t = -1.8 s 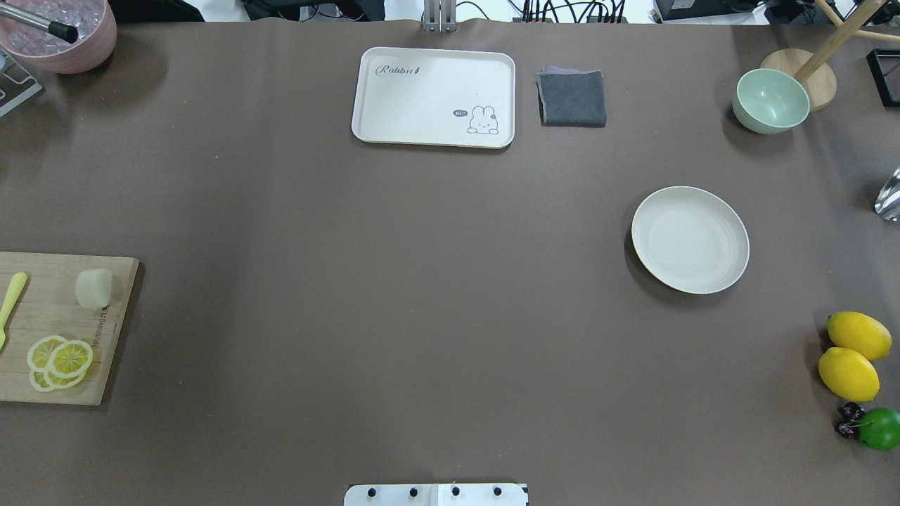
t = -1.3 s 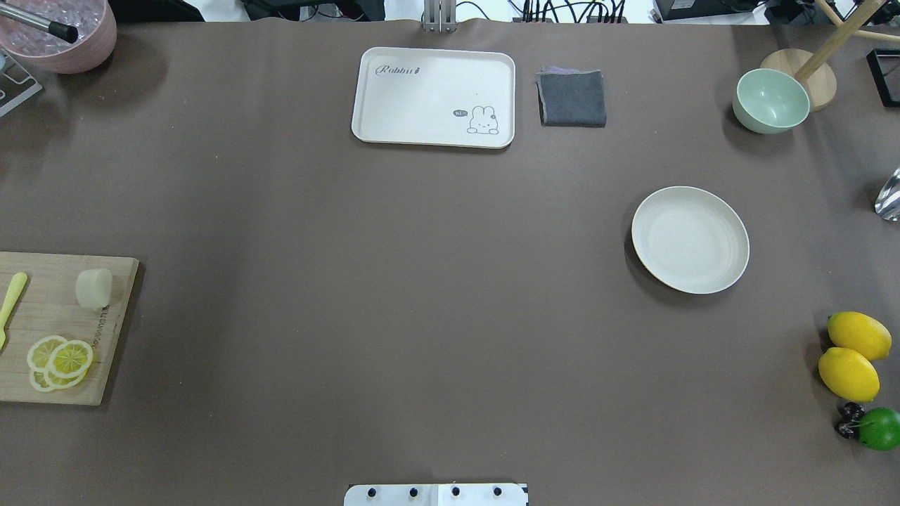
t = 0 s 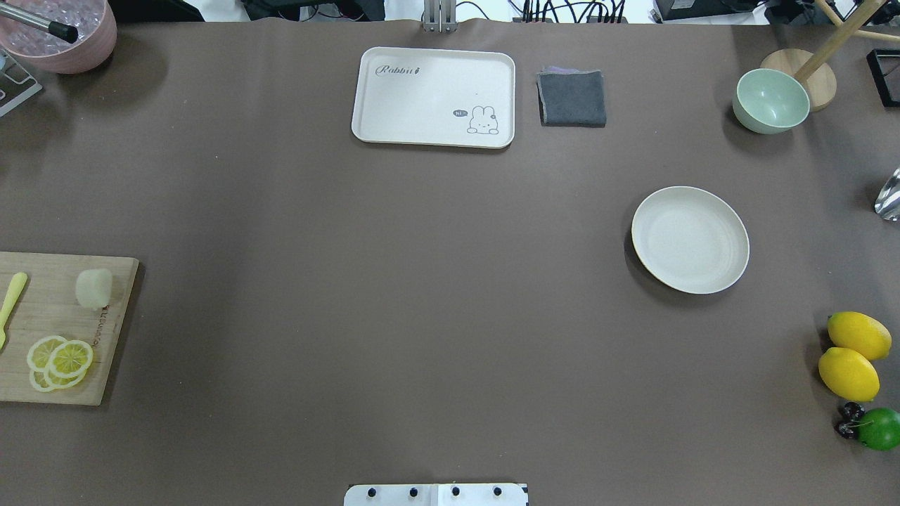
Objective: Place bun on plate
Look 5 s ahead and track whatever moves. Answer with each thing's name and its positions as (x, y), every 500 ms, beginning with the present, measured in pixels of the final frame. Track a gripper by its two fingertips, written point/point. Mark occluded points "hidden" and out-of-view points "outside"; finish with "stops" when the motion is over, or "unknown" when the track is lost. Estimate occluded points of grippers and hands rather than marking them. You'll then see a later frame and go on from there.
round white plate: (690, 240) (690, 240) (690, 240) (690, 240) (690, 240) (690, 240) (690, 240) (690, 240) (674, 238) (604, 222) (481, 240)
robot's left gripper: outside outside outside outside outside outside outside outside outside outside/(9, 170) (19, 208)/(73, 205)
robot's right gripper: outside outside outside outside (873, 218)/outside (761, 205)/(803, 207) (724, 227)/(759, 231) (726, 238)/(744, 240) (728, 239)/(730, 239) (662, 226)/(665, 227) (531, 254)/(533, 255)

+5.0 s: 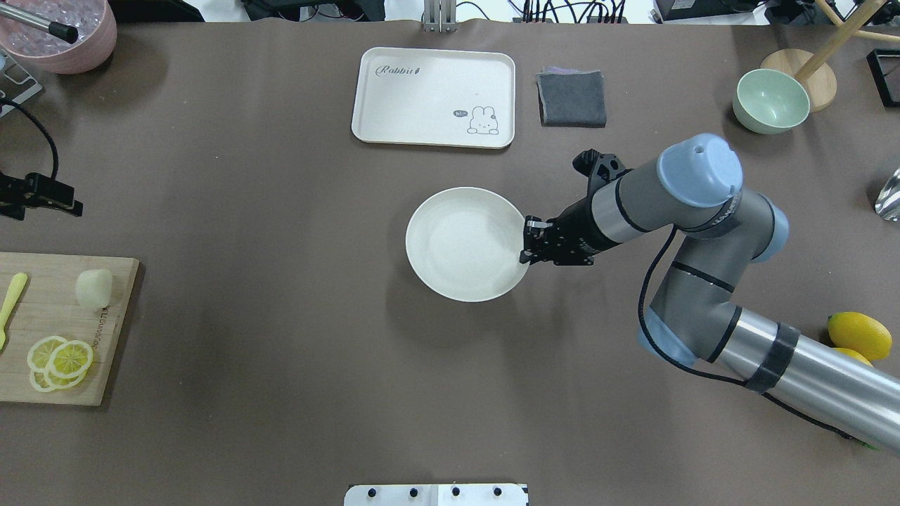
round white plate: (468, 243) (426, 267) (418, 272) stops
small white bun: (94, 288) (94, 288) (94, 288) (103, 283) (148, 255) (192, 228) hidden hidden hidden hidden hidden
robot's left gripper: (23, 213)/(78, 210) (36, 266)/(88, 263) (63, 292)/(111, 289) (78, 296)/(114, 294) (98, 290)/(113, 289) (166, 246)/(181, 245) (281, 225)/(297, 222) (371, 261)/(388, 258) (407, 281)/(423, 278) (409, 286)/(438, 281) (386, 264)/(438, 256)
robot's right gripper: (523, 259)/(525, 260) (476, 287)/(478, 287) (471, 290)/(473, 291) (462, 285)/(478, 292) (455, 268)/(497, 287) (517, 218)/(559, 239) (637, 179)/(679, 195) (761, 181)/(806, 186) (824, 200)/(870, 199) (831, 205)/(876, 204) (834, 203)/(878, 203)

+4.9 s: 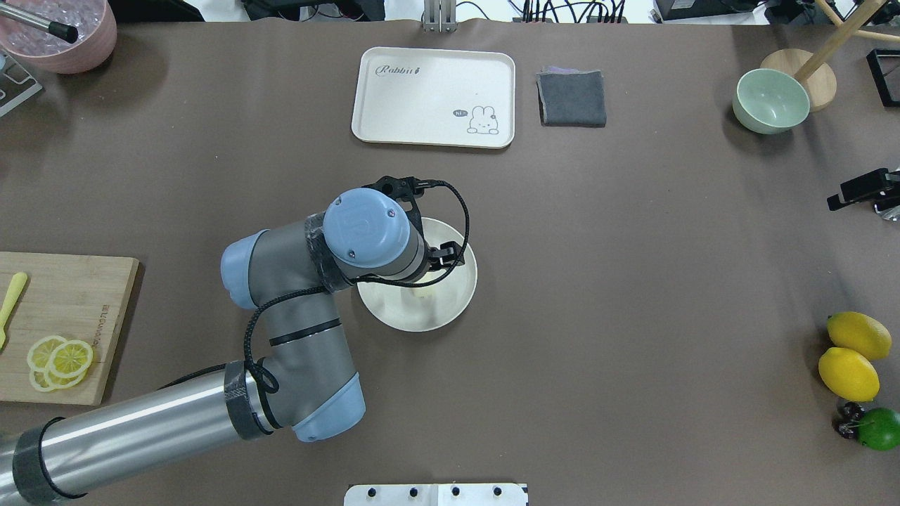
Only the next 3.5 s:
robot's left gripper: (393, 272)/(444, 264) (295, 201)/(351, 203) (89, 127)/(145, 147) outside outside outside outside outside
robot's right gripper: (832, 204)/(877, 204) (857, 196)/outside outside outside outside stops

